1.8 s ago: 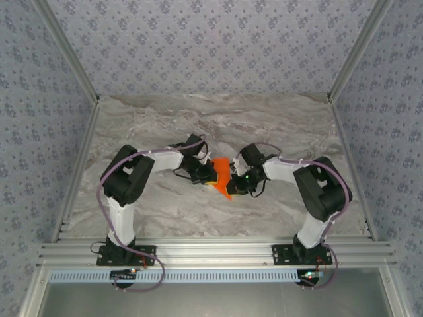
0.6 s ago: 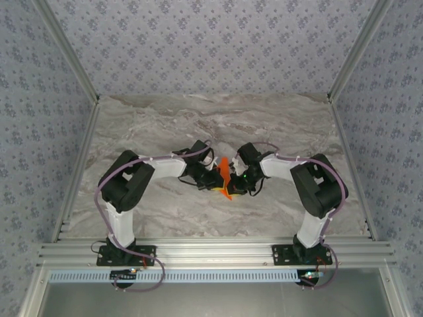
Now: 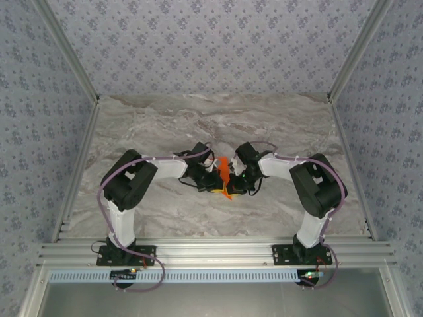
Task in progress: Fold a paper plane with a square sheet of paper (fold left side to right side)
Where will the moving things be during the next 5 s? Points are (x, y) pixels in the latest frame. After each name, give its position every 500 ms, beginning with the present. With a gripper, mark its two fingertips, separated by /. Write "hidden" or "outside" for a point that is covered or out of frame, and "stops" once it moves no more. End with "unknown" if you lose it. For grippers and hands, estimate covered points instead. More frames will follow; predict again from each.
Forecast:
robot's left gripper: (222, 190)/(222, 190) (220, 189)/(220, 189) (207, 180)/(207, 180) (190, 170)/(193, 169) (179, 171)/(188, 166) (192, 181)/(201, 175) (206, 179)/(214, 172) (210, 176)/(216, 170) (212, 172)/(219, 166) stops
robot's right gripper: (229, 195)/(229, 195) (229, 195)/(229, 195) (229, 195)/(229, 195) (229, 194)/(229, 195) (230, 180)/(240, 179) (236, 175)/(250, 174) (231, 176)/(243, 174) (223, 189)/(234, 183) (220, 188)/(231, 181) stops

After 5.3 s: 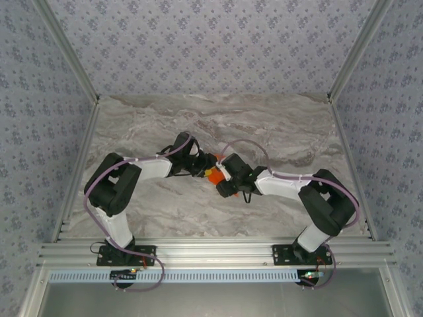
robot's left gripper: (215, 170)/(219, 165) (215, 169)/(220, 164) (214, 170)/(219, 164) (201, 164)/(209, 156) (207, 176)/(212, 171) (214, 175)/(219, 172) stops
robot's right gripper: (221, 188)/(230, 181) (222, 188)/(229, 183) (226, 186)/(227, 185) (225, 188)/(227, 187) (225, 185)/(226, 185) (225, 188)/(226, 187) (226, 188)/(227, 187) (225, 186)/(228, 186) (226, 178)/(231, 178) (227, 181)/(227, 181) (228, 182)/(229, 182)

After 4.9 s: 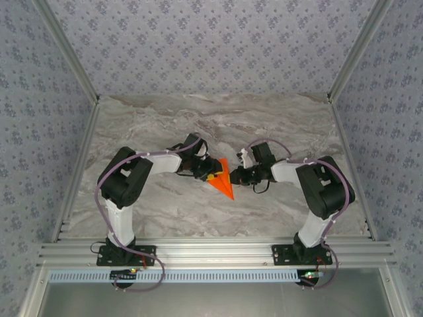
robot's left gripper: (216, 176)/(222, 172) (216, 176)/(222, 172) (220, 169)/(222, 168) (225, 172)/(227, 171) (222, 175)/(223, 174) stops
robot's right gripper: (228, 181)/(229, 181) (228, 182)/(228, 182) (227, 183)/(228, 183) (227, 183)/(228, 183) (226, 182)/(227, 183) (228, 173)/(232, 173) (220, 187)/(223, 187) (223, 192)/(226, 192) (224, 194)/(227, 194) (227, 198)/(229, 198) (235, 208)/(238, 208)

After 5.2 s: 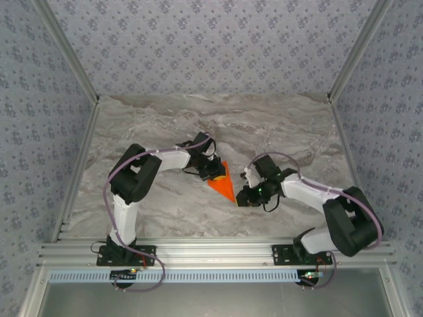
orange folded paper: (221, 178) (221, 178) (221, 178) (221, 178) (221, 177) (221, 177) (221, 177) (221, 177) (222, 177) (222, 168) (222, 139)
robot's left gripper: (223, 177)/(224, 176) (223, 177)/(225, 176) (225, 171)/(226, 170) (228, 184)/(228, 184) (228, 184)/(228, 184) (217, 167)/(217, 167) (207, 154)/(208, 154) (198, 153)/(204, 149) (212, 173)/(218, 169) (222, 162)/(222, 162) (220, 126)/(220, 126)
robot's right gripper: (236, 205)/(238, 205) (229, 194)/(229, 194) (230, 195)/(230, 195) (230, 195)/(230, 195) (231, 194)/(231, 194) (231, 194)/(231, 194) (231, 194)/(231, 194) (226, 180)/(234, 181) (235, 174)/(245, 175) (245, 167)/(257, 173) (238, 160)/(243, 165)

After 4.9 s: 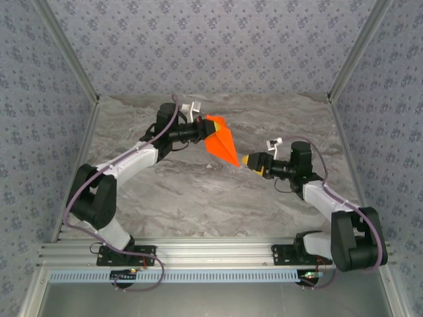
orange folded paper: (221, 139) (225, 140) (221, 143) (226, 155) (231, 172) (231, 176) (231, 176) (231, 176) (224, 177) (221, 171) (222, 172)
robot's left gripper: (219, 128)/(219, 128) (224, 128)/(224, 128) (211, 134)/(218, 129) (154, 140)/(170, 136) (147, 147)/(165, 142) (169, 158)/(184, 152) (208, 171)/(220, 166) (222, 167)/(227, 164) (215, 164)/(215, 164) (215, 158)/(215, 158) (215, 160)/(215, 160)
robot's right gripper: (241, 161)/(248, 166) (227, 152)/(230, 154) (228, 154)/(228, 154) (242, 170)/(243, 169) (239, 179)/(241, 174) (218, 186)/(236, 172) (242, 165)/(259, 166) (246, 168)/(260, 171) (237, 168)/(246, 172) (227, 163)/(231, 165) (227, 165)/(227, 166)

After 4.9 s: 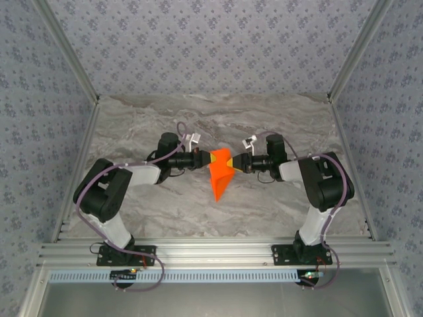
orange folded paper: (221, 171) (223, 178) (223, 180) (223, 181) (223, 181) (224, 181) (224, 181) (225, 181) stops
robot's left gripper: (215, 159)/(215, 159) (202, 168)/(210, 164) (212, 180)/(221, 184) (221, 188)/(234, 194) (219, 190)/(232, 197) (221, 192)/(229, 196) (223, 193)/(228, 196) (224, 194)/(227, 196) (228, 191)/(228, 191) (229, 193)/(229, 193) (231, 191)/(231, 191)
robot's right gripper: (226, 164)/(228, 165) (230, 170)/(230, 170) (231, 172)/(231, 172) (231, 173)/(231, 173) (230, 174)/(230, 174) (230, 174)/(230, 174) (230, 174)/(230, 174) (229, 172)/(231, 174) (244, 155)/(251, 162) (240, 158)/(248, 169) (228, 161)/(238, 172)

